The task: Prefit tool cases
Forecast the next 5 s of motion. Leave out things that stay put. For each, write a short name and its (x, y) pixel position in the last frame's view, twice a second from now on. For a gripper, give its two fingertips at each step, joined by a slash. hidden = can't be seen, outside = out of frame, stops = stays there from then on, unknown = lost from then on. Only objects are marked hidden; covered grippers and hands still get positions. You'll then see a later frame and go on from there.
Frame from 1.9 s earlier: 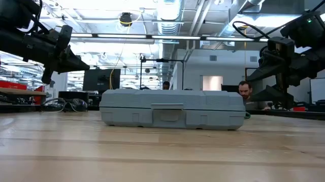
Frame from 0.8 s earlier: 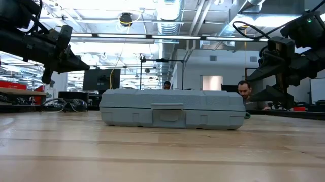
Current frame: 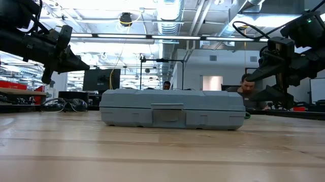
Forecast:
gray plastic tool case: (172, 109) (172, 109) (172, 109) (172, 109) (172, 109) (172, 109) (172, 109) (172, 109) (166, 109) (158, 107) (157, 107)
left gripper: (89, 68)/(85, 68) (89, 68)/(85, 68) (90, 67)/(86, 68) (92, 65)/(87, 66) (94, 53)/(90, 54) (99, 28)/(94, 29) (102, 8)/(98, 8) (102, 3)/(99, 2) outside outside (107, 16)/(103, 15)
right gripper: (246, 79)/(249, 99) (241, 81)/(243, 99) (236, 69)/(239, 89) (233, 57)/(236, 78) (232, 32)/(230, 49) (230, 14)/(229, 23) (226, 7)/(225, 10) (213, 41)/(214, 45) (201, 82)/(205, 86) (185, 93)/(189, 95) (210, 80)/(213, 83)

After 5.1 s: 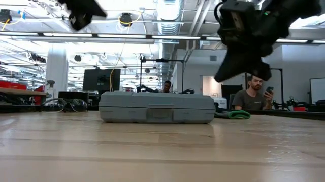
gray plastic tool case: (157, 107) (158, 107) (162, 108) (162, 108) (142, 103) (135, 92) (142, 89) (150, 89) (148, 88) (145, 89) (131, 96)
red-handled pliers: hidden hidden hidden hidden hidden (125, 91) (127, 88) (132, 85) (129, 85) (125, 85) (109, 89)
left gripper: (107, 16)/(103, 15) (100, 76)/(96, 75) (105, 93)/(99, 91) (107, 107)/(100, 105) (94, 108)/(87, 104) (96, 107)/(89, 105) (106, 108)/(96, 107) (113, 114)/(91, 114) (100, 113)/(78, 112) (86, 86)/(60, 83) (72, 71)/(49, 70)
right gripper: (214, 78)/(218, 81) (208, 90)/(212, 94) (197, 105)/(202, 109) (188, 115)/(193, 120) (187, 94)/(191, 98) (169, 69)/(172, 73) (154, 55)/(157, 59) (138, 48)/(140, 51) (132, 44)/(134, 47) (129, 40)/(131, 44) (132, 44)/(134, 48)

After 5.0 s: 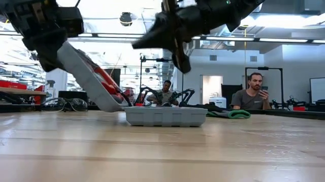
gray plastic tool case: (131, 96) (156, 106) (168, 116) (167, 116) (163, 118) (175, 120) (171, 120) (157, 120) (146, 121) (143, 121) (143, 121)
left gripper: (72, 71)/(49, 70) (82, 72)/(71, 71) (102, 60)/(97, 60) (130, 103)/(123, 104) (115, 107)/(108, 106) (117, 79)/(113, 78) (96, 95)/(90, 94) (84, 114)/(75, 114) (87, 112)/(76, 113) (96, 61)/(90, 61) (105, 50)/(101, 50)
right gripper: (132, 44)/(134, 48) (154, 78)/(158, 81) (178, 104)/(181, 106) (189, 108)/(193, 108) (202, 107)/(208, 108) (210, 89)/(214, 92) (214, 95)/(219, 97) (221, 111)/(230, 114) (213, 101)/(216, 108) (190, 72)/(191, 78) (177, 77)/(179, 79)

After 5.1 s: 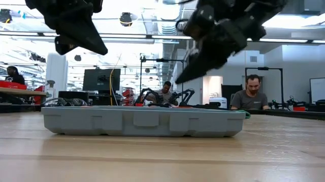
gray plastic tool case: (143, 121) (143, 121) (132, 123) (125, 124) (118, 125) stops
red tape measure with black strap: hidden hidden hidden hidden (175, 83) (188, 97) (189, 106) (187, 109) hidden hidden hidden
black work gloves with green cuffs: (215, 111) (215, 111) (215, 111) (215, 111) (215, 111) (215, 111) (215, 111) (215, 111) (223, 111) (233, 111) (238, 111)
left gripper: (107, 53)/(103, 53) (105, 54)/(101, 55) (102, 56)/(99, 57) (100, 59)/(97, 60) (99, 62)/(95, 63) (99, 62)/(95, 63) (99, 62)/(95, 63) (99, 62)/(95, 63) (98, 63)/(94, 64) (97, 64)/(93, 65) (98, 68)/(94, 69)
right gripper: (175, 81)/(177, 83) (162, 100)/(166, 102) (160, 108)/(165, 110) (165, 85)/(168, 87) (169, 62)/(172, 65) (182, 77)/(185, 79) (182, 79)/(186, 83) (187, 87)/(191, 90) (208, 106)/(214, 107) (223, 111)/(230, 112) (217, 99)/(224, 101)

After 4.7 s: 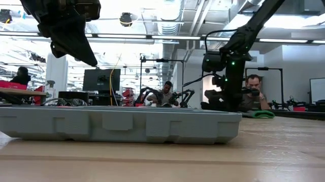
gray plastic tool case: (117, 125) (117, 125) (117, 125) (117, 125) (123, 125) (127, 125) (127, 125) (123, 125) (189, 127) (178, 134) (170, 134)
left gripper: (96, 64)/(93, 65) (99, 71)/(95, 71) (102, 77)/(97, 77) (111, 97)/(105, 96) (121, 110)/(115, 110) (125, 82)/(120, 82) (96, 82)/(91, 84) (76, 91)/(72, 92) (104, 111)/(94, 111) (120, 110)/(111, 110) (125, 83)/(122, 89)
right gripper: (227, 111)/(234, 112) (211, 91)/(218, 95) (195, 71)/(201, 78) (185, 63)/(191, 71) (187, 69)/(193, 77) (189, 77)/(194, 86) (183, 76)/(189, 89) (176, 99)/(185, 110) (180, 103)/(192, 111) (194, 95)/(201, 111) (194, 98)/(202, 111)

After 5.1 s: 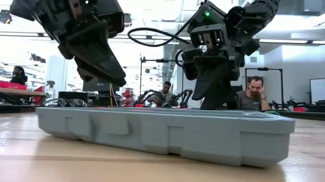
gray plastic tool case: (169, 133) (165, 136) (196, 137) (187, 138) (179, 140) (179, 127) (185, 122) (186, 132) (183, 130) (187, 129) (184, 127)
left gripper: (125, 76)/(124, 84) (142, 88)/(138, 91) (172, 111)/(160, 111) (170, 111)/(159, 111) (168, 111)/(158, 111) (171, 111)/(160, 111) (177, 111)/(165, 112) (177, 111)/(165, 112) (172, 112)/(160, 112) (175, 111)/(163, 112) (171, 108)/(162, 109)
right gripper: (193, 99)/(202, 111) (208, 106)/(223, 111) (208, 106)/(223, 110) (208, 102)/(223, 111) (209, 99)/(223, 111) (193, 57)/(201, 74) (186, 41)/(189, 59) (203, 80)/(209, 93) (202, 81)/(211, 99) (190, 83)/(203, 102) (184, 88)/(194, 95)

